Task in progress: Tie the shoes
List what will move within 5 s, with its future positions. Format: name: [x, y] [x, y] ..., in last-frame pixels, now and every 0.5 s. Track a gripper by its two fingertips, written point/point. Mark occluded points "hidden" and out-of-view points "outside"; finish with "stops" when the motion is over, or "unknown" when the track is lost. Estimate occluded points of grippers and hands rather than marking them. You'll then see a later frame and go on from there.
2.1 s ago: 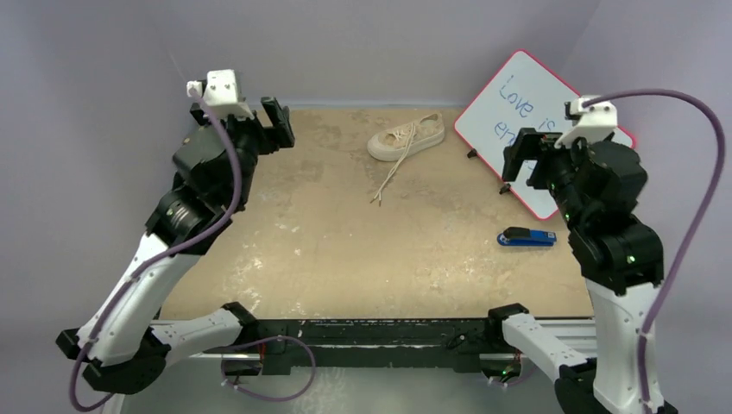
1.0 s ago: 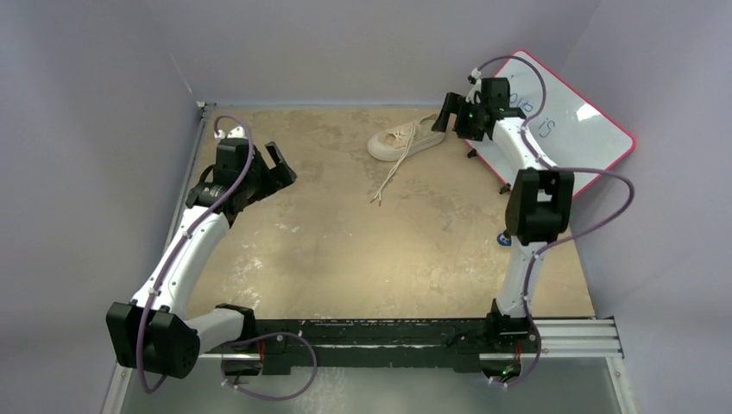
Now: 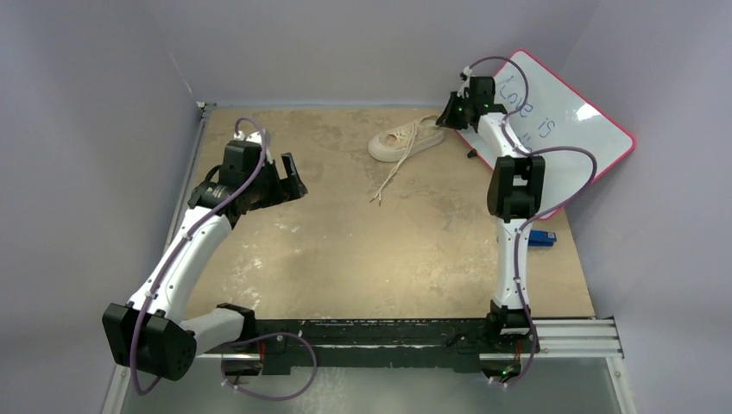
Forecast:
beige lace-up shoe: [406, 138] [411, 154] [399, 189] [383, 205] [384, 206] [382, 211] stops
robot's left gripper: [276, 198]/[306, 190] [279, 198]/[310, 192] [275, 205]/[306, 198] [275, 216]/[306, 207] [291, 225]/[321, 212] [291, 228]/[320, 217] [291, 212]/[320, 201] [274, 207]/[305, 194] [249, 224]/[284, 213] stops
robot's right gripper: [439, 123]/[440, 124] [446, 149]/[446, 149] [411, 208]/[415, 211] [383, 219]/[409, 226] [395, 206]/[416, 211] [379, 229]/[397, 233] [385, 201]/[405, 196] [340, 195]/[351, 184] [325, 218]/[329, 210] [330, 216]/[332, 212] [329, 213]/[329, 213]

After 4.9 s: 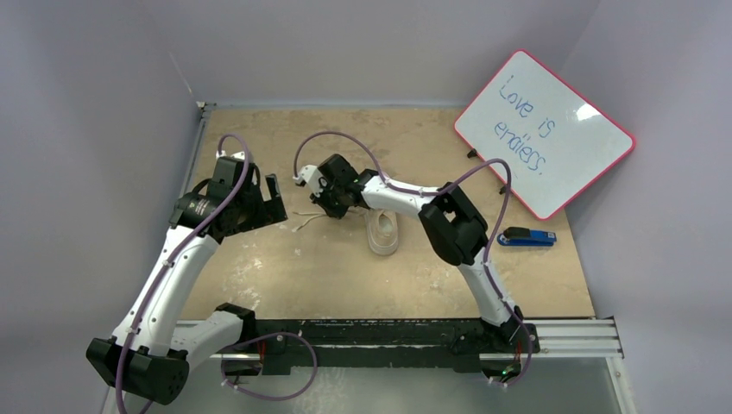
robot's left gripper: [249, 224]/[285, 215] [273, 206]/[303, 196] [321, 203]/[340, 197] [348, 198]/[359, 195] [354, 196]/[359, 194] [358, 190]/[360, 190] [354, 196]/[355, 196] [348, 203]/[349, 203] [347, 207]/[348, 207] [347, 208]/[348, 207] [357, 188]/[358, 187]
robot's right gripper: [329, 214]/[330, 213] [333, 196]/[333, 196] [338, 179]/[338, 179] [339, 174]/[339, 174] [336, 167]/[336, 167] [335, 168]/[335, 168] [348, 162]/[356, 159] [349, 194]/[353, 188] [348, 212]/[351, 207] [349, 206]/[349, 206] [367, 163]/[367, 163]

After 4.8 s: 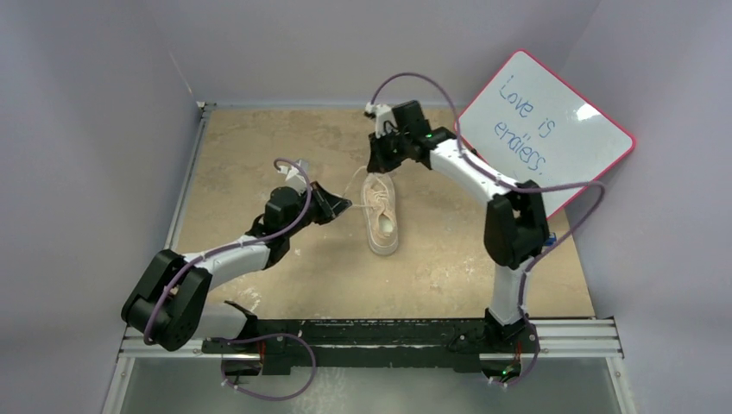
robot's left gripper: [349, 202]/[350, 201] [369, 183]/[370, 182] [373, 180]/[375, 179] [374, 177]/[379, 177] [378, 171]/[381, 170] [379, 172]/[380, 172] [382, 175]/[383, 175] [378, 180]/[378, 180] stops
robot's right gripper: [367, 170]/[367, 170] [365, 163]/[365, 163] [366, 154]/[366, 154] [367, 153]/[367, 153] [367, 153]/[367, 153] [373, 155]/[373, 155] [380, 158]/[380, 158] [374, 156]/[374, 156] [350, 170]/[350, 170] [364, 158]/[371, 162] [395, 169]/[402, 164]

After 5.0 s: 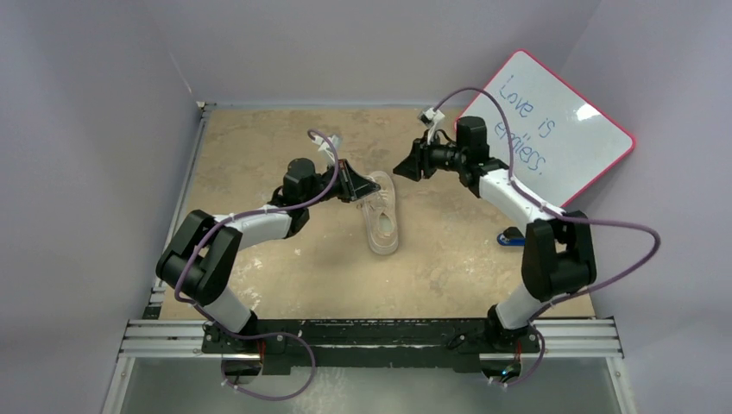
robot's right gripper: [395, 169]/[400, 164] [369, 191]/[371, 185] [366, 190]/[368, 184] [363, 183]/[363, 182] [385, 166]/[385, 166] [402, 180]/[402, 180] [375, 196]/[375, 196] [379, 191]/[379, 191] [380, 190]/[380, 190] [380, 186]/[380, 186] [380, 192]/[380, 192]

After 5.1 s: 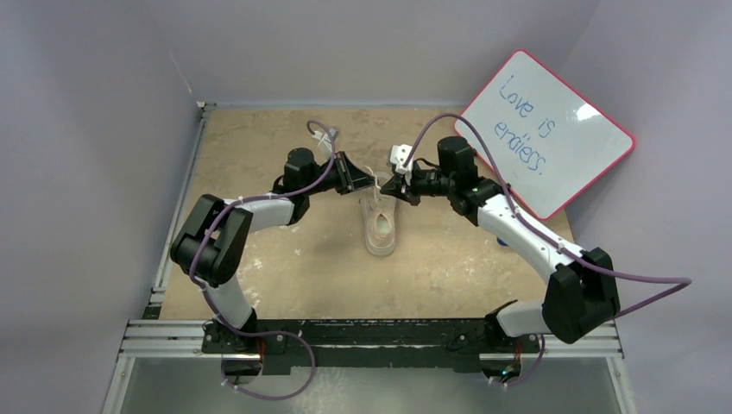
robot's left gripper: [377, 181]/[377, 180] [377, 181]/[377, 180] [377, 179]/[378, 179] [377, 182]/[377, 181] [376, 183]/[377, 183] [373, 191]/[374, 191] [372, 196]/[373, 196] stops
robot's right gripper: [380, 190]/[380, 190] [379, 191]/[379, 191] [379, 194]/[379, 194] [374, 196]/[374, 196] [384, 197]/[384, 197] [382, 206]/[388, 197] [390, 200]/[398, 184] [390, 197]/[395, 187] [382, 196]/[384, 190] [376, 199]/[377, 194] [389, 187]/[389, 187]

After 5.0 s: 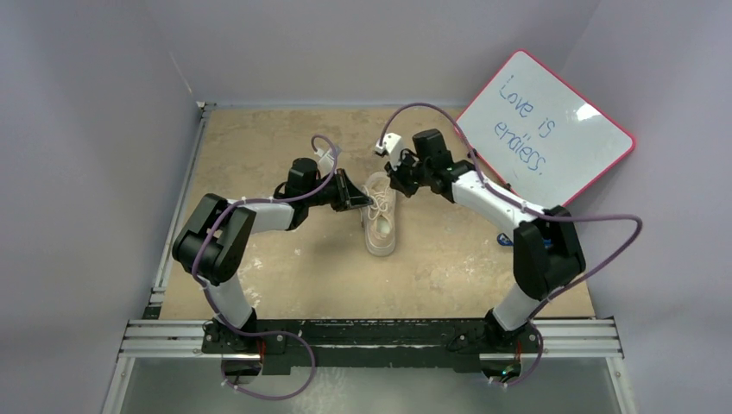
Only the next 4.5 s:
robot's left gripper: [371, 201]/[372, 201] [358, 208]/[369, 204] [343, 192]/[354, 186] [341, 205]/[353, 204] [347, 195]/[358, 196] [347, 197]/[363, 200] [332, 209]/[334, 209] [307, 196]/[308, 196] [295, 215]/[297, 215] [304, 215]/[306, 215]
robot's right gripper: [391, 185]/[391, 185] [416, 200]/[416, 200] [419, 203]/[419, 203] [417, 200]/[417, 200] [417, 200]/[417, 200] [416, 202]/[416, 202] [442, 210]/[442, 210] [483, 213]/[483, 213] [504, 219]/[504, 219] [429, 211]/[449, 206]

